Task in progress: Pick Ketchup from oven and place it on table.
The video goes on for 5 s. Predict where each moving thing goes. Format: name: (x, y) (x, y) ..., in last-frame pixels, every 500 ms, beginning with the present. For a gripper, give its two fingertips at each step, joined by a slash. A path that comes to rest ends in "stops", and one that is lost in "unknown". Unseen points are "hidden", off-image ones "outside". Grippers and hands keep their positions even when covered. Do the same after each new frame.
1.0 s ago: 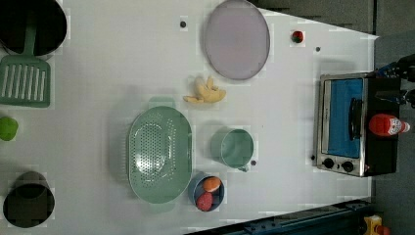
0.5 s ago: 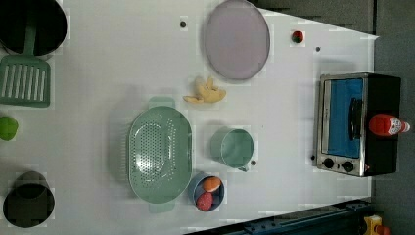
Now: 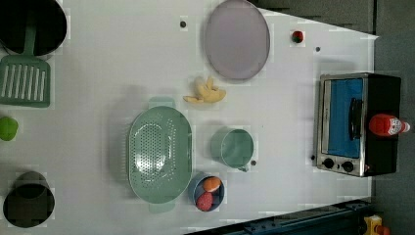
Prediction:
red ketchup bottle: (388, 125) (388, 125) (388, 125) (390, 126) (396, 112) (367, 89) (308, 99) (290, 116) (277, 118) (267, 114) (268, 115)
robot gripper: outside outside (400, 115)/(399, 140) (398, 117)/(398, 139) (400, 102)/(404, 124) (365, 75)/(378, 99) (302, 87)/(318, 106) (285, 106)/(297, 124) (275, 103)/(289, 123) (303, 90)/(315, 116) (347, 86)/(361, 116)

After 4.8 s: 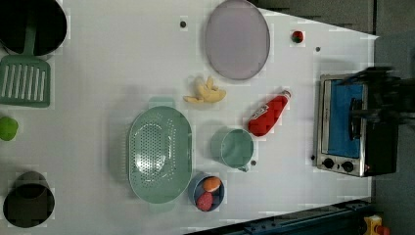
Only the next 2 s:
robot gripper: (338, 83)/(351, 113) (360, 90)/(375, 121) (380, 95)/(396, 127) (388, 94)/(404, 126) (397, 92)/(411, 124)

